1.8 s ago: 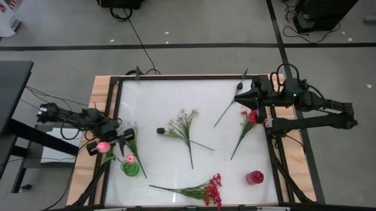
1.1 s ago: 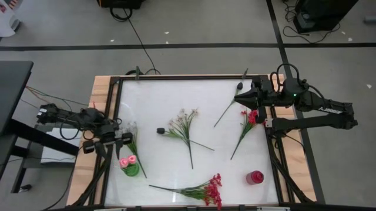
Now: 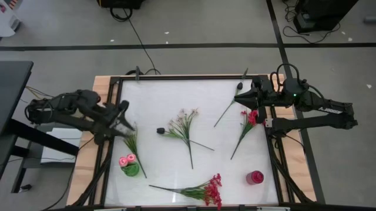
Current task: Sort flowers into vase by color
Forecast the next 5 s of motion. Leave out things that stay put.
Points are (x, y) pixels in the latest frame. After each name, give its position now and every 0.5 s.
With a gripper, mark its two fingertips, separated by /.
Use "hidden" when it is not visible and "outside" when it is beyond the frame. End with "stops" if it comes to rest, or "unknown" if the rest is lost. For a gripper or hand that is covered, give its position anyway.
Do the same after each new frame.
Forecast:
white flower bunch: (132, 144) (132, 144) (132, 144) (132, 144) (132, 144) (132, 144) (132, 144) (132, 144) (135, 137) (139, 118) (142, 100)
robot's left gripper: (137, 130)/(132, 136) (158, 111)/(158, 116) (166, 108)/(168, 111) (157, 107)/(160, 108) (147, 122)/(150, 121) (136, 136)/(142, 135) (129, 143)/(137, 142) (132, 147)/(138, 146) (140, 145)/(141, 144) (150, 136)/(151, 136) (155, 112)/(156, 112)
robot's right gripper: (235, 99)/(235, 97) (235, 99)/(235, 97) (235, 99)/(235, 97) (235, 99)/(235, 97) (236, 92)/(236, 90) (235, 88)/(236, 86) (235, 90)/(236, 88) (234, 93)/(236, 90) (234, 92)/(236, 89) (233, 96)/(234, 93) (233, 96)/(234, 94)

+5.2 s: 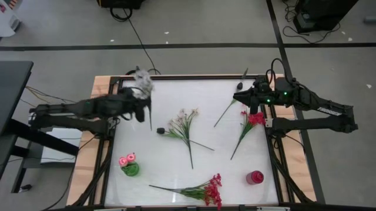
white flower bunch: (144, 92) (119, 83) (109, 100) (93, 120) (97, 124) (106, 125) (115, 126) (120, 135) (121, 143) (113, 131) (100, 131)
robot's left gripper: (150, 99)/(151, 100) (130, 90)/(130, 91) (126, 112)/(126, 114) (101, 132)/(100, 133) (104, 139)/(103, 140) (117, 139)/(116, 140) (122, 138)/(121, 139) (133, 150)/(132, 150) (134, 152)/(133, 153) (123, 141)/(122, 142) (107, 144)/(106, 145)

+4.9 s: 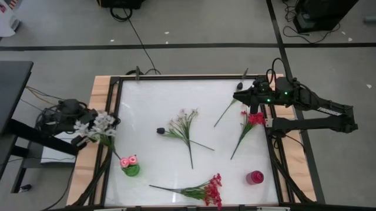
white flower bunch: (99, 131) (103, 130) (106, 135) (109, 140) (112, 146) (108, 149) (107, 153) (106, 157) stops
robot's left gripper: (109, 145)/(108, 145) (114, 143)/(113, 144) (111, 151)/(110, 151) (117, 152)/(115, 154) (119, 152)/(107, 158) (113, 152)/(98, 158) (113, 157)/(91, 163) (117, 153)/(94, 162) (125, 140)/(104, 153) (162, 125)/(158, 136) (183, 113)/(190, 119)

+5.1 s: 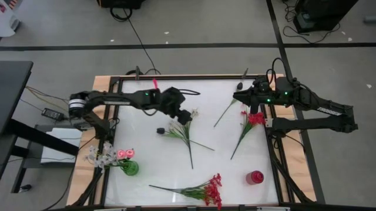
pale pink flower bunch: (185, 131) (185, 131) (185, 131) (185, 131) (185, 130) (189, 128) (199, 123) (206, 114) (207, 106) (193, 104) (160, 108)
black tulip: (180, 138) (180, 138) (180, 138) (180, 138) (180, 138) (180, 138) (179, 139) (176, 146) stops
robot's left gripper: (185, 115)/(192, 120) (189, 114)/(197, 119) (186, 120)/(195, 122) (180, 130)/(190, 131) (180, 131)/(187, 131) (188, 130)/(188, 130) (200, 122)/(200, 122) (203, 116)/(203, 117) (204, 112)/(204, 112) (194, 108)/(194, 108) (157, 114)/(157, 114)
robot's right gripper: (233, 96)/(234, 93) (233, 96)/(234, 93) (233, 90)/(234, 88) (233, 91)/(234, 88) (233, 89)/(234, 86) (233, 89)/(234, 86) (232, 97)/(232, 94) (232, 95)/(232, 92) (232, 98)/(232, 95) stops

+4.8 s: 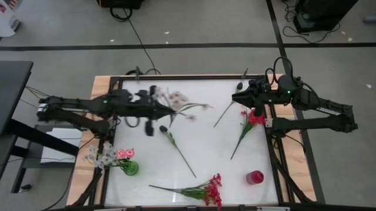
pale pink flower bunch: (179, 104) (132, 114) (117, 116) (111, 121) (118, 128) (121, 134) (120, 139) (118, 143) (117, 146) (119, 148) (120, 149)
robot's left gripper: (174, 111)/(174, 111) (134, 121)/(134, 121) (115, 118)/(115, 119) (115, 129)/(115, 130) (120, 138)/(120, 138) (121, 140)/(120, 141) (119, 142)/(109, 147) (115, 150)/(100, 155) (119, 151)/(106, 157) (118, 147)/(107, 154) (118, 148)/(107, 153)

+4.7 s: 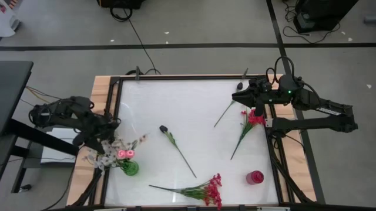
red flower bunch: (248, 127) (248, 127) (248, 127) (248, 127) (248, 127) (248, 127) (248, 127) (248, 127) (247, 125) (244, 123) (242, 122)
robot's left gripper: (116, 148)/(105, 154) (113, 144)/(100, 150) (133, 122)/(123, 133) (163, 111)/(162, 118) (186, 106)/(190, 109) (181, 98)/(188, 99) (178, 94)/(185, 96) (178, 93)/(184, 97) (176, 88)/(181, 92) stops
robot's right gripper: (233, 98)/(232, 95) (233, 98)/(232, 95) (233, 98)/(232, 95) (233, 97)/(232, 95) (233, 97)/(232, 95) (228, 95)/(229, 93) (236, 115)/(241, 115) (240, 130)/(244, 131) (241, 135)/(249, 138) (235, 130)/(243, 134) (235, 127)/(242, 130)

